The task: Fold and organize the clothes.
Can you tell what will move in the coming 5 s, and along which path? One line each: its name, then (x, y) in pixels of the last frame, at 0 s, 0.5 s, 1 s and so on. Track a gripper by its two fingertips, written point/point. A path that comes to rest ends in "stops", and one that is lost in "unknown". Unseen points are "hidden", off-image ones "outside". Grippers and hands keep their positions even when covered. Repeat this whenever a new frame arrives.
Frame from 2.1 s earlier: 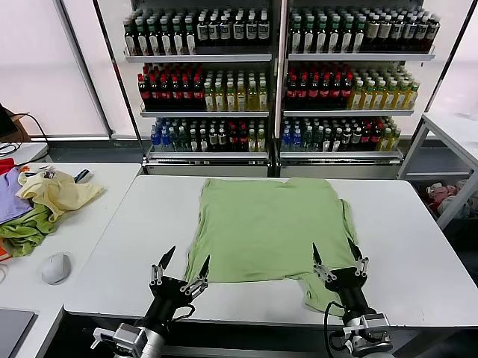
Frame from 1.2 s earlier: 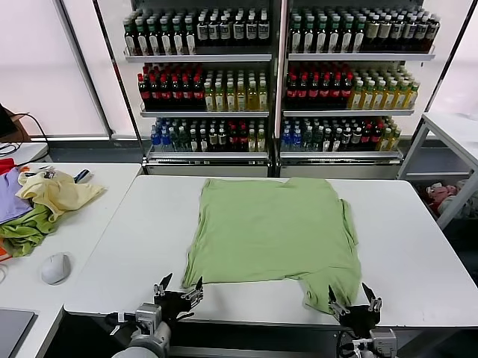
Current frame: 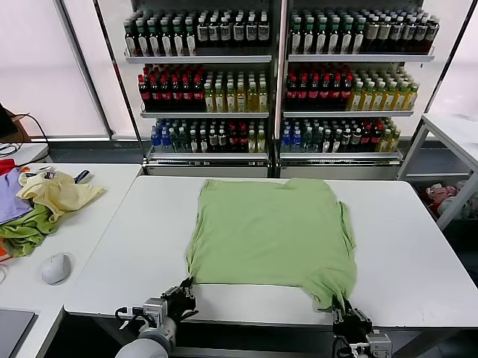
light green shirt: (273, 236) (273, 228) (273, 221) (273, 218) (273, 217) (273, 217) (273, 217) (273, 218) (273, 221) (272, 234) (269, 250)
robot's left gripper: (189, 284)/(191, 284) (187, 269)/(189, 270) (193, 253)/(195, 253) (198, 237)/(200, 237) (199, 232)/(202, 233) (186, 235)/(205, 238) (186, 241)/(212, 244) (193, 244)/(203, 245) (196, 247)/(198, 247) (191, 266)/(194, 266) (181, 286)/(188, 287)
robot's right gripper: (341, 304)/(338, 304) (349, 277)/(346, 277) (350, 244)/(347, 245) (341, 227)/(339, 227) (331, 228)/(325, 229) (351, 228)/(328, 232) (362, 244)/(334, 246) (353, 249)/(341, 250) (350, 253)/(347, 253) (354, 269)/(352, 269) (356, 277)/(346, 278)

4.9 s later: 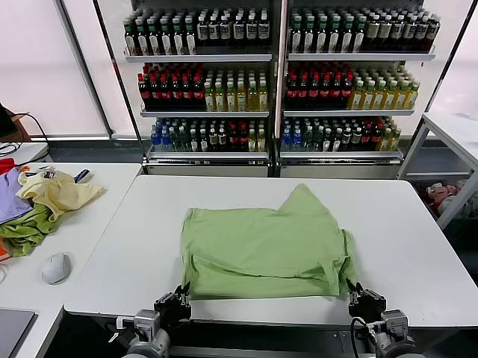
light green shirt: (269, 250) (267, 251) (267, 251) (267, 251) (267, 251) (264, 252) (262, 252) (260, 251) (259, 251) (261, 257) (263, 264)
robot's left gripper: (184, 285)/(188, 285) (167, 275)/(189, 277) (164, 239)/(193, 241) (173, 215)/(199, 216) (178, 208)/(202, 209) (181, 215)/(203, 217) (189, 223)/(196, 224) (191, 225)/(193, 225) (192, 218)/(194, 218) (190, 216)/(192, 216) (193, 242)/(195, 242)
robot's right gripper: (354, 280)/(348, 281) (365, 258)/(340, 261) (352, 219)/(323, 224) (333, 193)/(308, 197) (326, 186)/(303, 187) (317, 197)/(295, 197) (310, 201)/(298, 201) (309, 201)/(305, 201) (312, 198)/(310, 198) (323, 204)/(321, 204) (336, 230)/(334, 230)

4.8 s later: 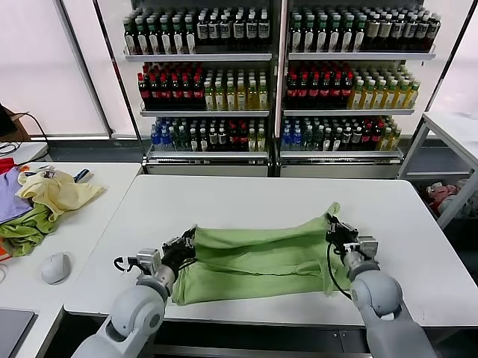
light green shirt: (263, 262) (264, 266) (264, 266) (264, 266) (263, 265) (250, 262) (209, 255) (212, 254) (227, 255) (235, 256) (234, 257)
robot's left gripper: (192, 230)/(194, 230) (192, 256)/(196, 256) (175, 260)/(197, 262) (167, 265)/(198, 264) (174, 270)/(197, 268) (176, 264)/(181, 263) (129, 239)/(132, 239) (159, 217)/(162, 217) (219, 220)/(221, 220) (245, 230)/(259, 229) (210, 233)/(238, 231)
robot's right gripper: (333, 217)/(331, 217) (339, 243)/(332, 243) (359, 249)/(334, 251) (366, 256)/(335, 258) (367, 254)/(335, 256) (369, 247)/(337, 249) (366, 242)/(334, 243) (364, 240)/(332, 241) (364, 239)/(333, 240) stops

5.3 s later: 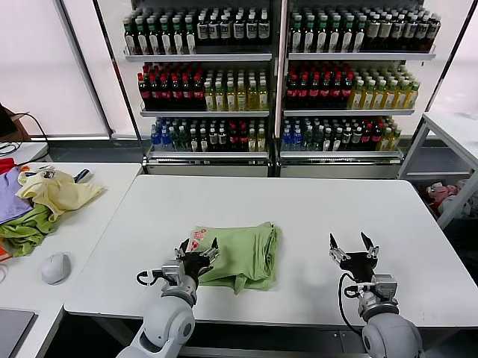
light green shirt: (234, 257) (233, 257) (232, 257) (208, 250) (148, 235) (170, 238) (193, 241) (214, 245) (214, 245) (217, 245) (234, 236)
robot's left gripper: (190, 240)/(218, 239) (184, 254)/(209, 253) (192, 257)/(201, 256) (192, 252)/(194, 252) (133, 217)/(135, 216) (142, 202)/(144, 202) (221, 225)/(223, 226) (239, 223)/(258, 227) (179, 224)/(211, 226) (142, 234)/(176, 233) (139, 239)/(174, 237)
robot's right gripper: (363, 236)/(333, 237) (366, 235)/(334, 235) (368, 234)/(336, 234) (366, 231)/(334, 231) (360, 226)/(328, 226) (362, 224)/(330, 225) (363, 219)/(331, 220) (348, 218)/(318, 219) (295, 233)/(268, 235) (265, 242)/(243, 243) (266, 237)/(258, 238)

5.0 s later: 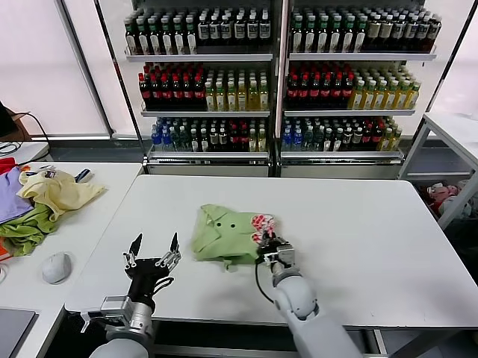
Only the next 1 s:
light green shirt: (234, 236) (271, 225) (285, 222)
robot's left gripper: (139, 239)/(174, 237) (145, 241)/(180, 239) (155, 241)/(188, 239)
robot's right gripper: (266, 237)/(258, 238) (309, 213)/(307, 214) (338, 203)/(320, 207)

